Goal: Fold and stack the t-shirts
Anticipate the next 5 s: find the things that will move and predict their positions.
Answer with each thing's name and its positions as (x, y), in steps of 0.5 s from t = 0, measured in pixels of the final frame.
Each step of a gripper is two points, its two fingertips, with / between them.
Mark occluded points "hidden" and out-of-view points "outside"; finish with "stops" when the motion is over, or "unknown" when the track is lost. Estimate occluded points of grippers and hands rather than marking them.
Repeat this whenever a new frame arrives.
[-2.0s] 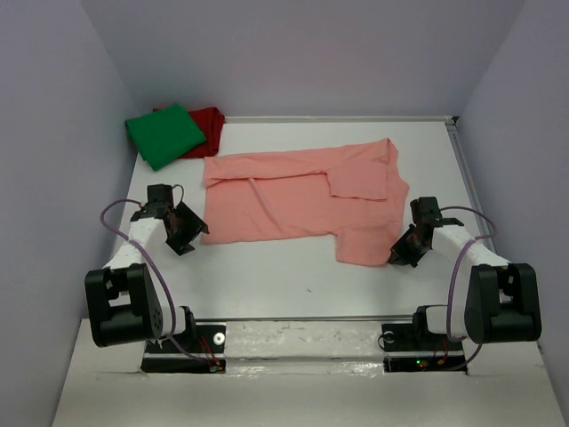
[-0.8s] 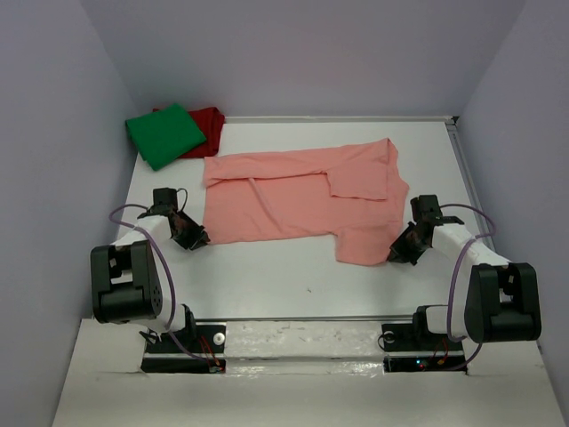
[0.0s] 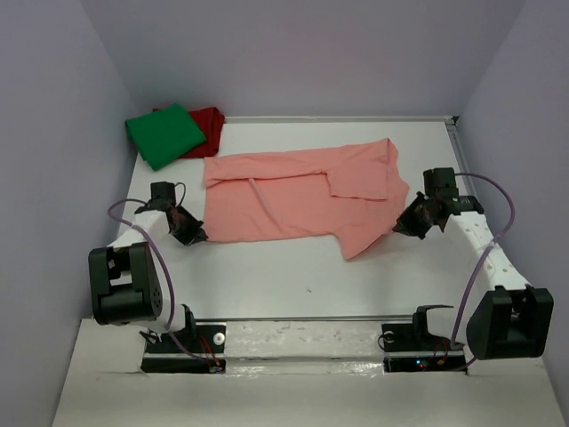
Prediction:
pink t-shirt: (310, 196) (304, 190) (302, 183) (302, 180) (301, 177) (300, 176) (305, 175) stops
robot's left gripper: (205, 236)/(205, 236) (198, 221)/(198, 221) (191, 209)/(191, 209) (188, 196)/(188, 196) (187, 188)/(187, 188) (194, 175)/(194, 175) (204, 168)/(204, 168) (204, 171)/(204, 171) (204, 168)/(204, 168) (204, 165)/(204, 165) (197, 170)/(207, 162)
robot's right gripper: (397, 229)/(397, 229) (398, 200)/(398, 200) (396, 174)/(396, 174) (393, 166)/(393, 166) (393, 151)/(393, 151) (396, 151)/(396, 151) (404, 147)/(404, 147) (398, 144)/(398, 144) (394, 144)/(394, 144) (392, 143)/(392, 143) (389, 139)/(395, 144)

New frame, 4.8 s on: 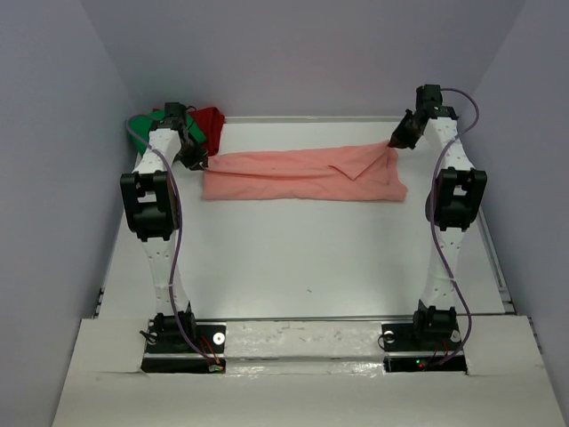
robot's left gripper: (202, 169)/(206, 166) (196, 169)/(206, 161) (199, 152)/(211, 144) (264, 174)/(276, 170) (276, 190)/(286, 187) (276, 188)/(287, 185) (277, 188)/(287, 186) (276, 190)/(287, 188) (275, 192)/(286, 190) (273, 184)/(283, 182) (225, 171)/(236, 168)
robot's right gripper: (390, 144)/(391, 145) (391, 134)/(400, 140) (368, 151)/(376, 156) (347, 167)/(353, 173) (347, 172)/(354, 179) (347, 177)/(354, 183) (350, 175)/(350, 175) (344, 148)/(344, 148) (330, 146)/(338, 154) (338, 138)/(347, 145) (355, 174)/(355, 174)

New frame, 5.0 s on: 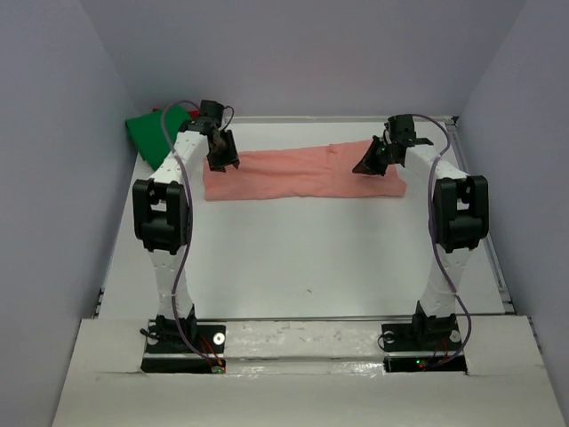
pink t-shirt: (307, 171) (307, 171) (306, 171) (305, 172) (302, 181) (296, 195) (292, 203) stops
robot's left gripper: (228, 170)/(239, 167) (228, 183)/(228, 183) (225, 184)/(225, 184) (225, 192)/(225, 192) (255, 223)/(255, 223) (273, 277)/(273, 277) (301, 280)/(301, 280) (307, 229)/(307, 229) (237, 214)/(251, 211) (238, 234)/(250, 232) (234, 244)/(248, 241)
robot's right gripper: (354, 171)/(354, 171) (365, 183)/(365, 183) (368, 180)/(368, 180) (366, 175)/(366, 175) (356, 160)/(356, 160) (341, 149)/(341, 149) (315, 146)/(316, 146) (320, 129)/(325, 138) (342, 126)/(348, 133) (336, 178)/(346, 187) (316, 253)/(330, 258)

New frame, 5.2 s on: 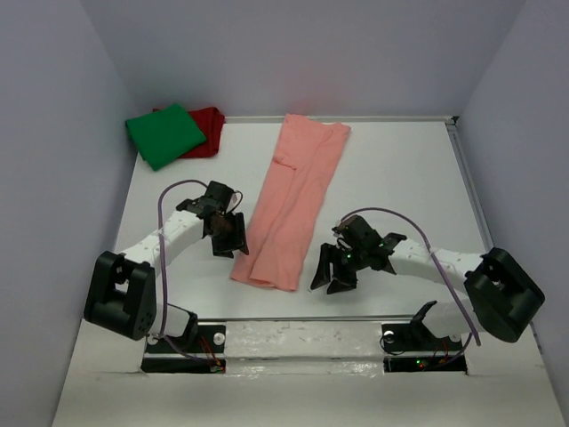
pink t-shirt: (292, 204) (292, 204) (292, 204) (292, 204) (294, 204) (299, 205) (306, 216) (309, 217) (309, 212) (309, 200) (308, 192)
robot's left gripper: (234, 255)/(248, 251) (232, 261)/(247, 256) (233, 263)/(246, 257) (232, 266)/(247, 260) (244, 269)/(244, 269) (247, 274)/(247, 274) (277, 292)/(277, 292) (283, 284)/(283, 284) (284, 275)/(284, 275) (280, 251)/(280, 251) (275, 224)/(275, 224)
robot's right gripper: (311, 287)/(326, 291) (289, 285)/(303, 289) (291, 284)/(291, 284) (292, 283)/(292, 283) (293, 283)/(293, 283) (311, 281)/(311, 281) (331, 297)/(331, 297) (341, 298)/(341, 298) (340, 287)/(340, 287) (338, 264)/(338, 264) (334, 238)/(334, 238)

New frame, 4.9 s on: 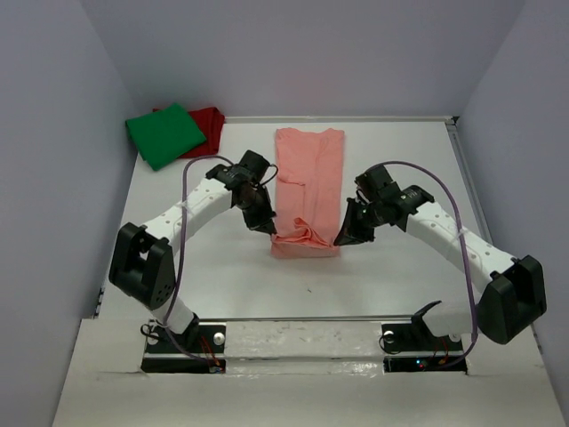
pink t-shirt: (308, 193) (307, 189) (307, 187) (307, 184) (306, 183) (307, 180) (307, 177) stops
robot's left gripper: (275, 232)/(275, 232) (280, 203)/(280, 203) (277, 199)/(277, 199) (281, 185)/(281, 185) (281, 191)/(281, 191) (282, 187)/(282, 187) (281, 188)/(281, 188) (279, 193)/(279, 193) (260, 183)/(285, 175) (264, 165)/(289, 156) (292, 207)/(292, 207)
robot's right gripper: (335, 243)/(335, 243) (330, 217)/(330, 217) (328, 207)/(328, 207) (332, 196)/(332, 196) (330, 199)/(330, 199) (332, 194)/(332, 194) (334, 194)/(334, 194) (333, 192)/(333, 192) (326, 182)/(343, 187) (328, 166)/(345, 171) (328, 188)/(328, 188)

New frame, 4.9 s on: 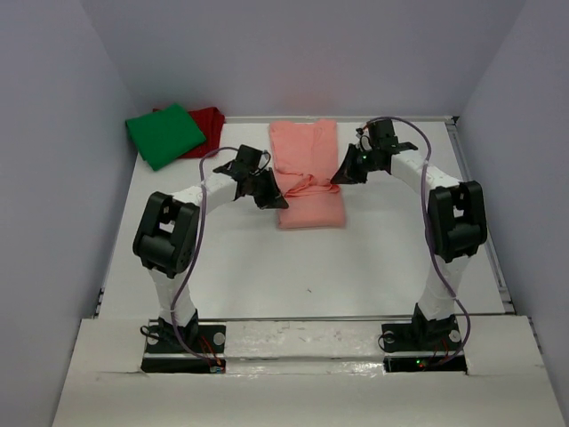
robot's left gripper: (288, 204)/(288, 204) (304, 193)/(304, 193) (314, 211)/(314, 211) (308, 219)/(308, 219) stops
robot's right gripper: (331, 181)/(331, 181) (323, 190)/(323, 190) (317, 198)/(317, 198) (308, 204)/(308, 204) (302, 210)/(302, 210) (300, 193)/(300, 193) (297, 118)/(297, 118) (309, 153)/(309, 153) (312, 198)/(312, 198) (322, 212)/(322, 212) (320, 182)/(320, 182)

